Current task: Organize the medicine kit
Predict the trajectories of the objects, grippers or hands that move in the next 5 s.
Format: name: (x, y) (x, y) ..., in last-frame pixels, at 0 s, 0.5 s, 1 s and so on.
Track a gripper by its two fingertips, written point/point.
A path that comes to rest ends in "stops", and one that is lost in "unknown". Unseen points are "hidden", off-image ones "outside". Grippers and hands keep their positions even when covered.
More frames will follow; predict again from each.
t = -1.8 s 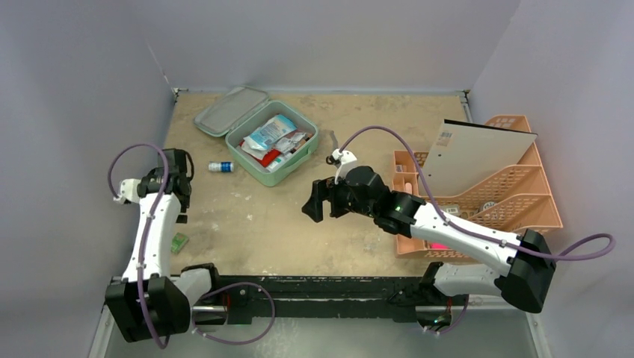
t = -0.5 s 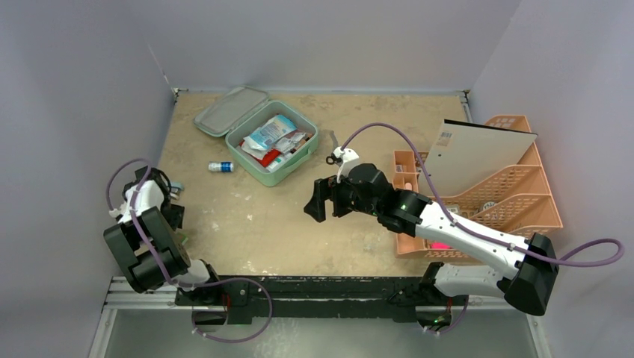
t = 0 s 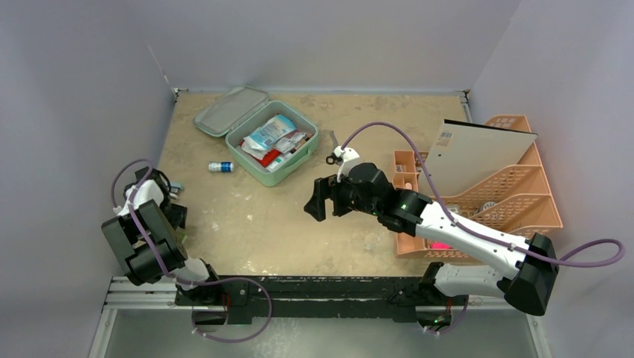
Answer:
small green packet: (178, 242) (178, 242) (179, 241) (179, 239) (179, 237) (179, 237) (180, 236) (181, 235) (184, 217) hidden hidden
robot's left gripper: (171, 250)/(181, 228) (169, 250)/(180, 229) (169, 251)/(180, 230) (173, 249)/(182, 228) (177, 245)/(184, 225) (177, 245)/(181, 229) (177, 244)/(181, 229) (179, 245)/(183, 230) (183, 228)/(187, 213) (197, 187)/(206, 173) (221, 144)/(238, 139)

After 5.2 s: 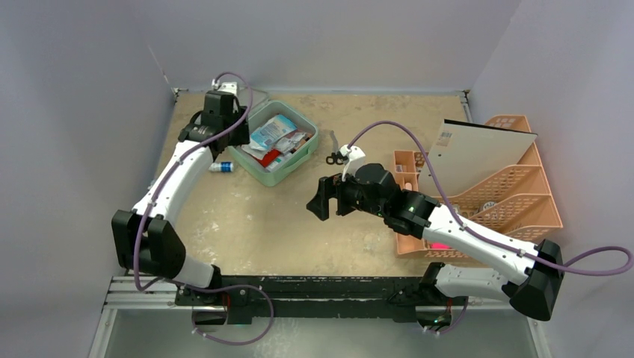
robot's left gripper: (229, 136)/(245, 136) (243, 133)/(257, 138) (242, 135)/(254, 144) (241, 143)/(251, 153) (237, 139)/(250, 151) (236, 134)/(252, 146) (204, 131)/(222, 123) (199, 163)/(203, 149) (204, 171)/(205, 159) (212, 173)/(214, 161) (214, 174)/(216, 165)

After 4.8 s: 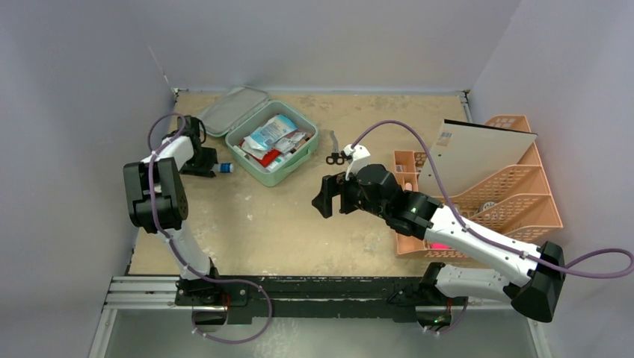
small white and blue bottle: (221, 167) (224, 158) (227, 148) (242, 142) (253, 150) (252, 157) stops
robot's left gripper: (214, 174)/(215, 163) (212, 174)/(213, 168) (207, 158)/(209, 151) (237, 141)/(242, 134) (251, 151)/(255, 144) (252, 154)/(257, 147) (247, 143)/(255, 140) (248, 134)/(251, 134) (245, 139)/(247, 139) (249, 148)/(250, 148) (250, 150)/(254, 150)

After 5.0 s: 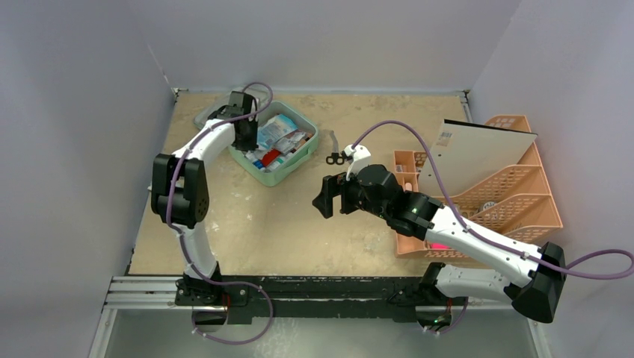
black-handled scissors: (335, 149) (335, 149) (335, 149) (335, 149) hidden hidden hidden hidden (338, 191) (332, 198) (328, 203)
robot's left gripper: (250, 150)/(253, 150) (256, 153)/(260, 153) (257, 135)/(269, 136) (242, 171)/(265, 173) (230, 171)/(258, 173) (226, 171)/(255, 174) (225, 171)/(254, 173) (229, 175)/(255, 176) (239, 178)/(257, 177) (251, 189)/(266, 185) (258, 189)/(271, 184)
robot's right gripper: (314, 201)/(339, 191) (314, 201)/(339, 191) (314, 186)/(342, 178) (335, 160)/(345, 158) (330, 158)/(336, 157) (331, 159)/(336, 159) (334, 160)/(338, 159) (343, 171)/(345, 171) (342, 201)/(344, 200) (325, 219)/(325, 219) (322, 205)/(333, 201)

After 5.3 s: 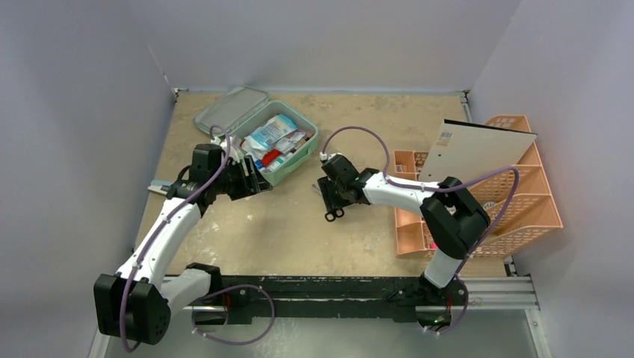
black-handled scissors: (328, 203) (318, 207) (309, 211) (310, 211) (310, 211) (310, 210) (309, 209) (308, 208) hidden (308, 209) (307, 210)
robot's left gripper: (258, 190)/(271, 186) (257, 191)/(271, 187) (257, 191)/(270, 186) (267, 204)/(280, 200) (277, 215)/(288, 210) (282, 217)/(293, 214) (286, 221)/(296, 220) (297, 221)/(308, 225) (309, 218)/(320, 228) (310, 217)/(318, 227) (311, 221)/(312, 222)
robot's right gripper: (327, 206)/(342, 201) (315, 220)/(327, 216) (299, 220)/(307, 218) (316, 181)/(318, 180) (314, 186)/(314, 186) (311, 188)/(311, 188) stops

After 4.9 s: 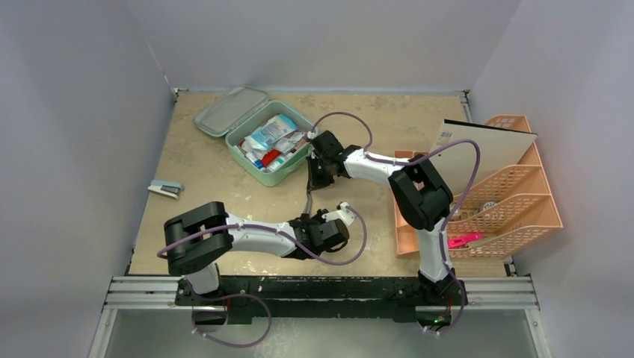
black-handled scissors: (306, 211) (314, 208) hidden hidden (241, 129) (245, 135) (249, 142) stops
robot's left gripper: (311, 221)/(313, 223) (311, 216)/(311, 217) (304, 195)/(305, 195) (270, 146)/(271, 146) (249, 129)/(250, 129) (256, 137)/(257, 136) (252, 139)/(253, 138) (248, 138)/(251, 136) (227, 133)/(244, 126) (197, 143)/(208, 128) (210, 144)/(217, 127)
robot's right gripper: (308, 189)/(308, 189) (313, 183)/(319, 182) (319, 166)/(344, 166) (325, 170)/(351, 170) (326, 176)/(351, 175) (325, 175)/(350, 174) (325, 175)/(350, 174) (325, 176)/(349, 174) (323, 177)/(348, 175) (312, 178)/(335, 181) (293, 153)/(309, 160)

